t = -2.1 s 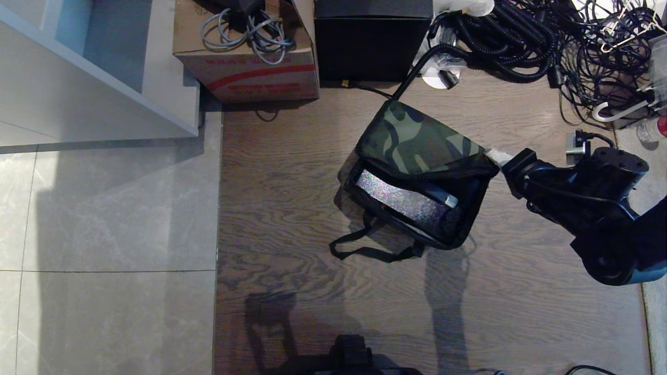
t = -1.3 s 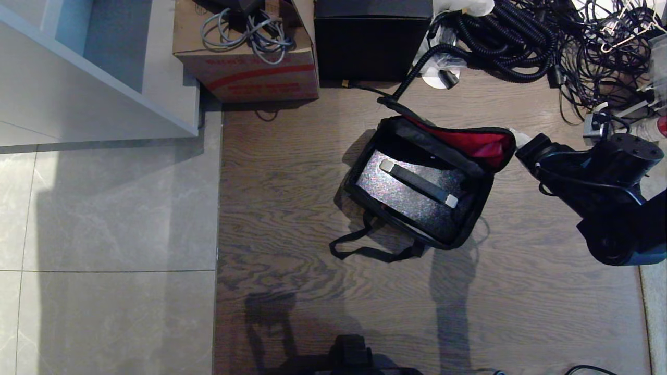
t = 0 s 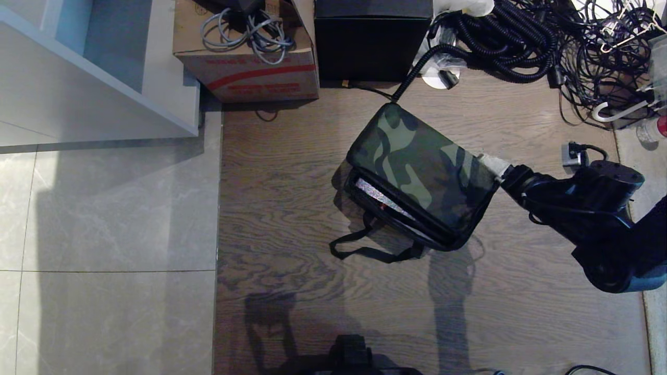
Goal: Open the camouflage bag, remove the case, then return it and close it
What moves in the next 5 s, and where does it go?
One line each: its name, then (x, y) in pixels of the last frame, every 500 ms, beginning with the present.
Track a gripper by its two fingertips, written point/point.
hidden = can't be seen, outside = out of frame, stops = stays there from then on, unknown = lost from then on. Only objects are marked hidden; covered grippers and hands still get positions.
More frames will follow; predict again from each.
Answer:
robot's right gripper: (479, 149)/(498, 168) (458, 184)/(478, 202) (452, 199)/(475, 216) (440, 205)/(465, 221) (435, 207)/(461, 224) (442, 209)/(453, 216) (460, 171)/(461, 171) (493, 125)/(494, 126) (493, 124)/(496, 125) (493, 110)/(512, 118) (495, 106)/(522, 114)

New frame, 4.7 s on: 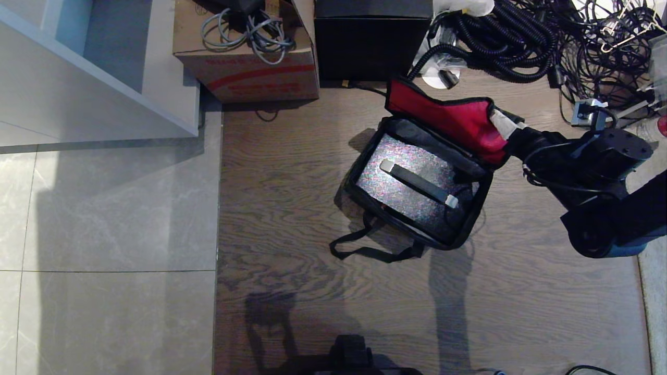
robot's right gripper: (495, 104)/(518, 113) (494, 110)/(523, 118) (493, 128)/(518, 135) (511, 205)/(512, 205) (576, 296)/(577, 295) (650, 358)/(652, 357) outside outside stops

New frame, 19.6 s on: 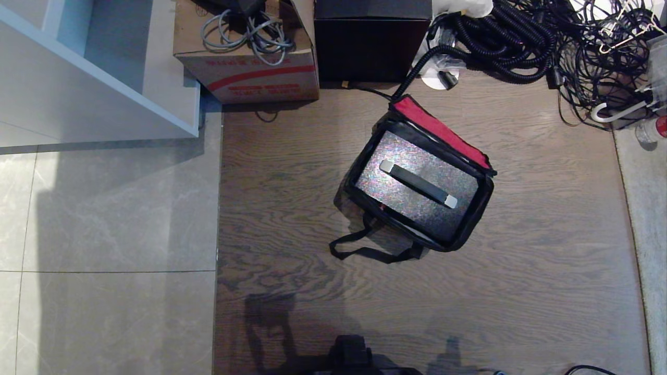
glittery case with handle: (418, 186) (418, 186) (418, 186) (418, 186) (418, 186) (418, 186) (418, 186) (418, 186) (419, 184) (422, 177) (426, 175)
robot's right gripper: outside outside (606, 270)/(607, 270) (451, 202)/(452, 202) (405, 213)/(429, 199) (418, 203)/(453, 176) (401, 204)/(433, 172) (407, 191)/(435, 157) (419, 190)/(448, 160) (441, 168)/(475, 143) (446, 170)/(468, 155)

